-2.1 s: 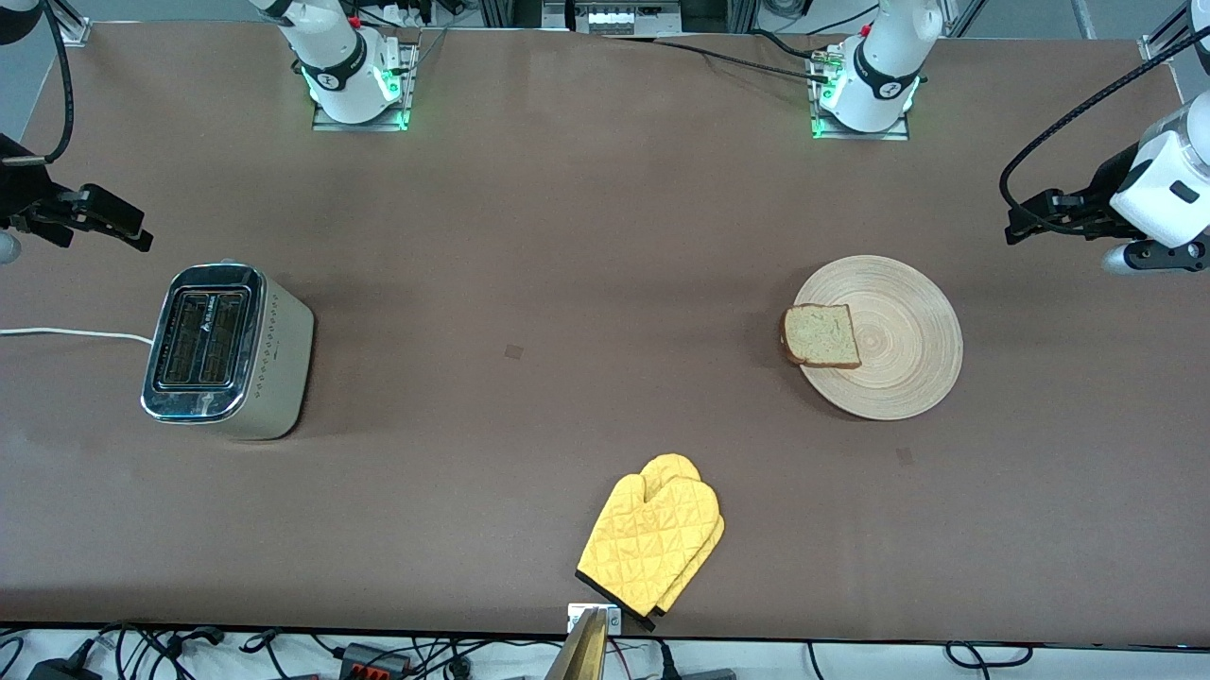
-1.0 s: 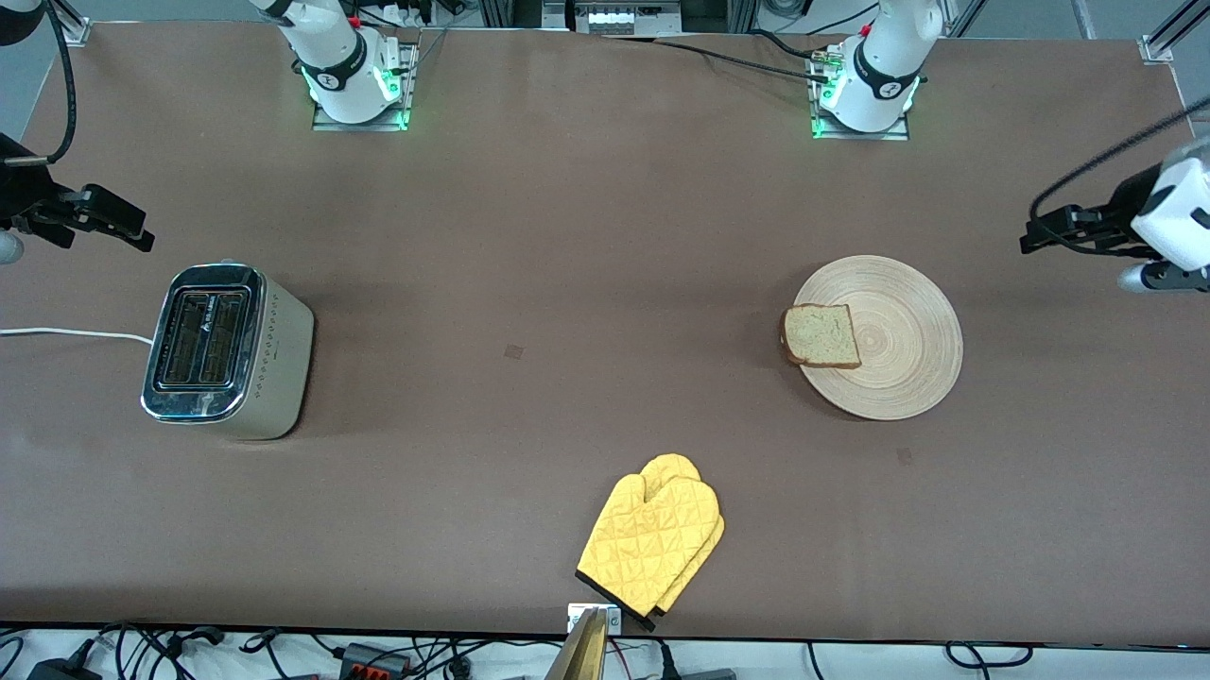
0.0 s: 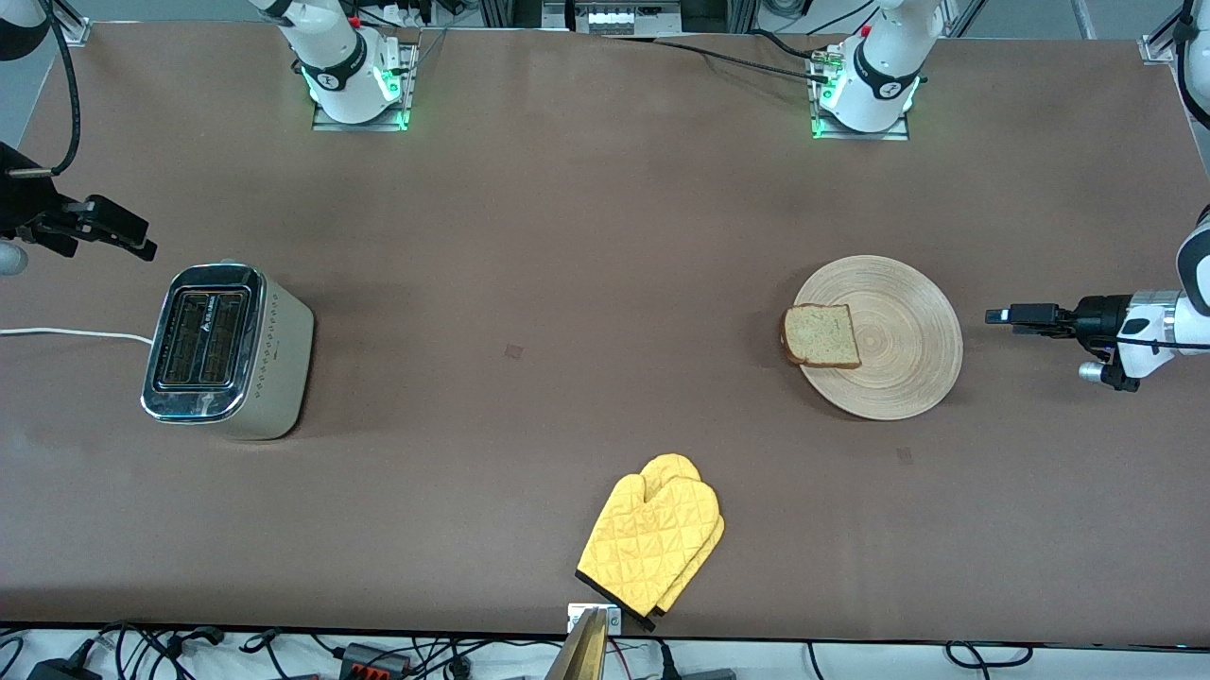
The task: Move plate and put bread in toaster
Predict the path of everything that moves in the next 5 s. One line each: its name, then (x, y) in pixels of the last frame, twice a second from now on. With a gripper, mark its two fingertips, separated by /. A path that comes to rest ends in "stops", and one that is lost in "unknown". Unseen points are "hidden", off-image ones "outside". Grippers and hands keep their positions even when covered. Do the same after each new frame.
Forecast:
round wooden plate: (877, 336) (877, 336) (877, 336) (873, 336) (863, 335) (830, 336) (751, 340) (671, 344) (618, 342) (586, 337) (553, 331)
slice of bread: (821, 336) (821, 336) (821, 336) (816, 335) (804, 332) (770, 332) (690, 336) (610, 340) (559, 339) (528, 333) (496, 327)
robot's left gripper: (987, 317)/(1012, 327) (961, 321)/(980, 328) (940, 321)/(958, 327) (930, 322)/(942, 326) (930, 322)/(935, 325) (916, 323)/(917, 325) (848, 326)/(848, 327) (750, 326)/(751, 327) (661, 326)/(663, 327) (635, 321)/(637, 321) (619, 315)/(621, 315)
robot's right gripper: (78, 249)/(150, 253) (77, 249)/(150, 252) (81, 251)/(153, 255) (82, 251)/(154, 255) (82, 248)/(154, 250) (80, 246)/(152, 248) (80, 247)/(153, 248) (82, 248)/(154, 249) (104, 261)/(173, 262) (178, 283)/(243, 278) (259, 306)/(315, 299)

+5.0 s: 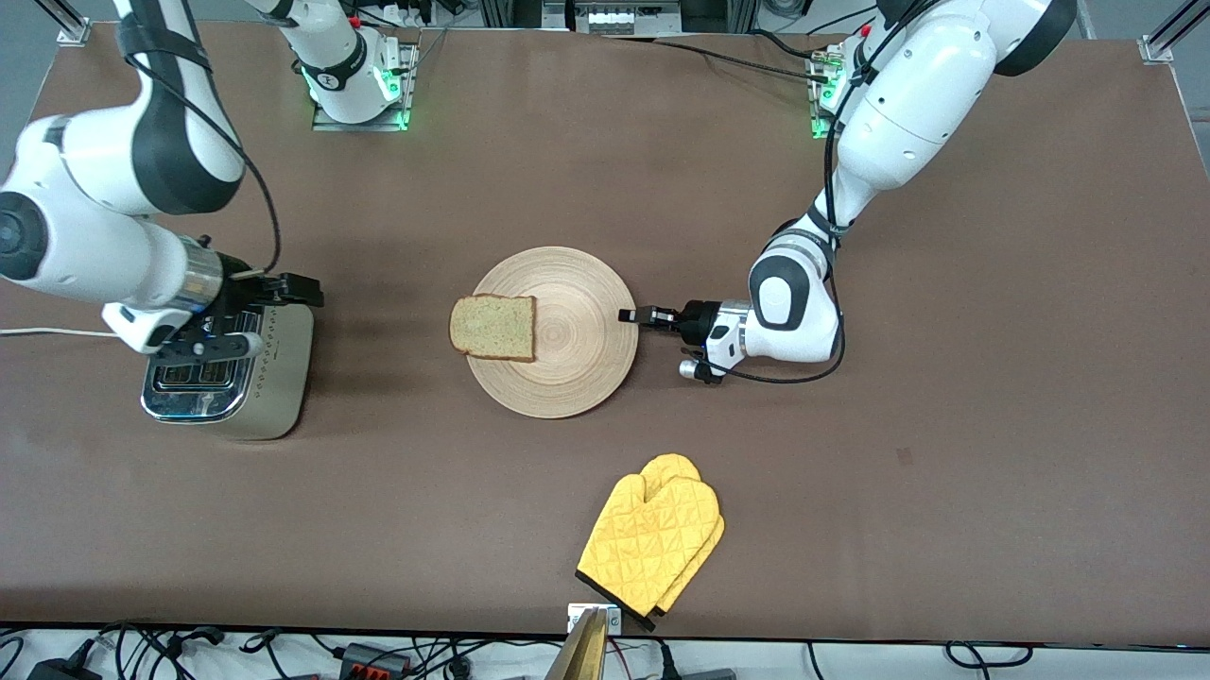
slice of bread: (495, 327) (497, 327) (499, 327) (499, 327) (499, 327) (499, 327) (502, 327) (506, 330) (469, 335) (372, 331) (266, 318)
robot's left gripper: (619, 315)/(621, 316) (622, 322)/(632, 325) (708, 339)/(717, 345) (831, 320)/(841, 327) (922, 286)/(950, 299) (988, 237)/(1047, 261) (1020, 234)/(1090, 257) (1020, 241)/(1097, 247) (997, 222)/(1071, 224) stops
robot's right gripper: (261, 306)/(318, 300) (328, 319)/(382, 309) (379, 324)/(426, 318) (418, 320)/(459, 320) (443, 318)/(480, 319) (449, 318)/(480, 319) (454, 318)/(479, 319) (466, 320)/(470, 320) (454, 325)/(458, 325) (326, 317)/(330, 316) (226, 297)/(231, 297)

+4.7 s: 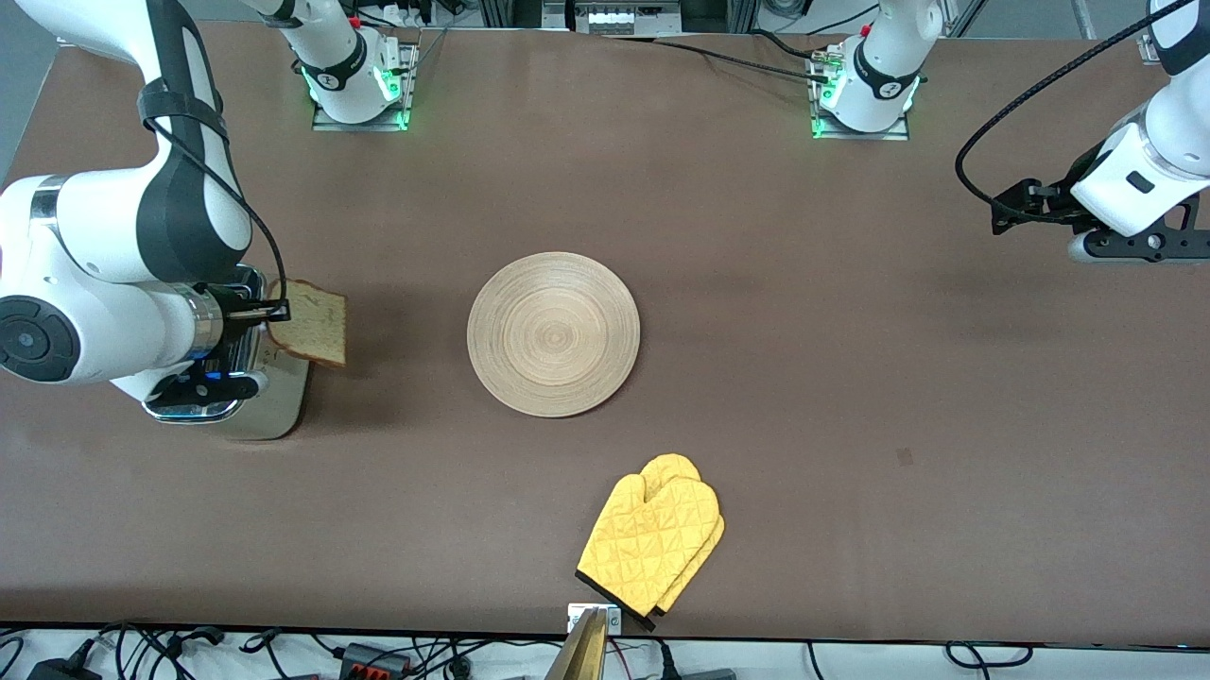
slice of bread: (308, 323) (228, 314) (200, 315) (186, 318) (193, 324) (200, 330) (204, 335) stops
robot's right gripper: (270, 308)/(275, 307) (185, 293)/(191, 293) (145, 290)/(151, 290) (147, 294)/(153, 294) (151, 308)/(157, 308) (161, 310)/(166, 310) (160, 316)/(179, 317) (112, 312)/(190, 317) (88, 295)/(168, 304) (100, 296)/(172, 304) (45, 302)/(118, 309)

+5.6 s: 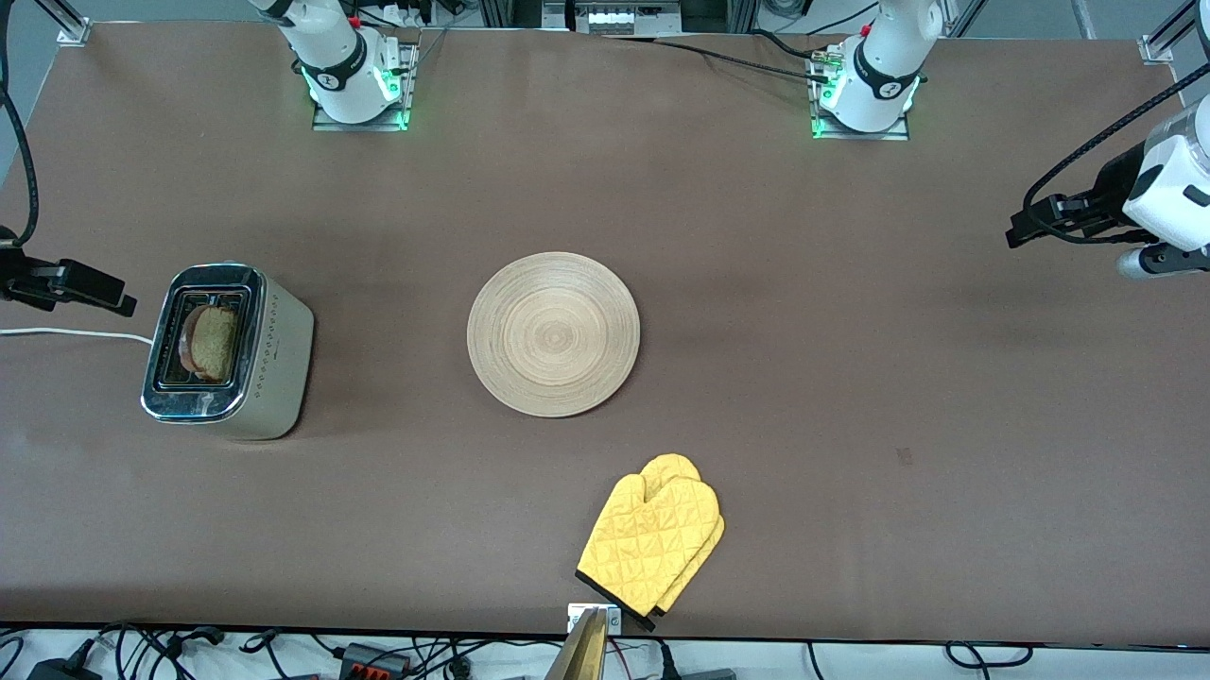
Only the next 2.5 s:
robot's right gripper: (58, 302)/(130, 308) (81, 277)/(152, 282) (79, 251)/(151, 255) (71, 249)/(145, 252) stops

